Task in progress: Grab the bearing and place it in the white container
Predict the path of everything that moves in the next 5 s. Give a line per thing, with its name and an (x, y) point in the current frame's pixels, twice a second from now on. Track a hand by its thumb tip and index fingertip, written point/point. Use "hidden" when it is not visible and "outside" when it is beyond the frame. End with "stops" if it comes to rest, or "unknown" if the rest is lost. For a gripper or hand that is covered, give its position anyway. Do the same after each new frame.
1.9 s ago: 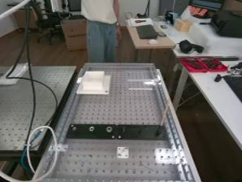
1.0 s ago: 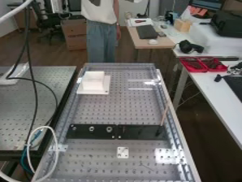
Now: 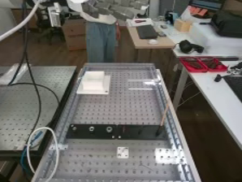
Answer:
five-fingered robot hand: (99, 15)/(141, 2) (101, 45)/(135, 35) (102, 74)/(128, 69) (105, 100)/(120, 99) (106, 119)/(115, 118) (107, 127)/(115, 124) (107, 129)/(115, 126) stops
human hand, black glove on the left: outside outside (100, 5)/(106, 8) (99, 11)/(106, 15) (100, 19)/(106, 22) (102, 22)/(108, 25) (103, 23)/(109, 26) (104, 23)/(110, 26) stops
human hand, bare on the right: (117, 37)/(118, 41) (115, 38)/(116, 41) (114, 38)/(115, 42) (112, 38)/(113, 42) stops

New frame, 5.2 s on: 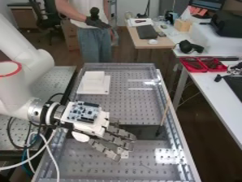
five-fingered robot hand: (108, 129)/(115, 127) (108, 130)/(114, 128) (108, 130)/(113, 129) (108, 130)/(113, 129) (108, 129)/(113, 128) (108, 123)/(115, 122) (105, 108)/(112, 107) (101, 91)/(108, 89) (95, 77)/(103, 76) (89, 70)/(96, 68) (90, 73)/(98, 71)
human hand, black glove on the left: (105, 24)/(111, 27) (105, 25)/(111, 27) (105, 25)/(111, 28) (105, 25)/(111, 28) (105, 25)/(111, 27) (105, 20)/(111, 22) (101, 14)/(107, 16) (97, 7)/(103, 9) (94, 4)/(99, 5) (92, 5)/(97, 6) (93, 7)/(99, 9)
human hand, bare on the right: (112, 37)/(112, 41) (112, 37)/(112, 41) (112, 37)/(112, 41) (112, 37)/(112, 41) (112, 37)/(112, 41) (112, 37)/(112, 41) (109, 36)/(110, 40) (106, 35)/(107, 39) (104, 34)/(105, 38) (102, 33)/(103, 37) (102, 33)/(103, 36)

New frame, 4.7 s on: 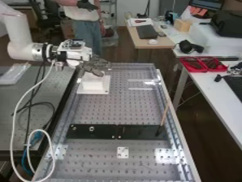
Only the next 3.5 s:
five-fingered robot hand: (89, 71)/(96, 69) (91, 75)/(100, 73) (87, 72)/(104, 67) (88, 61)/(111, 53) (95, 45)/(125, 34) (102, 40)/(139, 29) (108, 41)/(146, 29) (110, 37)/(147, 26)
human hand, bare on the right: (102, 33)/(103, 36) (102, 33)/(104, 36) (111, 29)/(114, 34) (124, 29)/(130, 32) (137, 31)/(145, 31) (137, 31)/(146, 32) outside outside

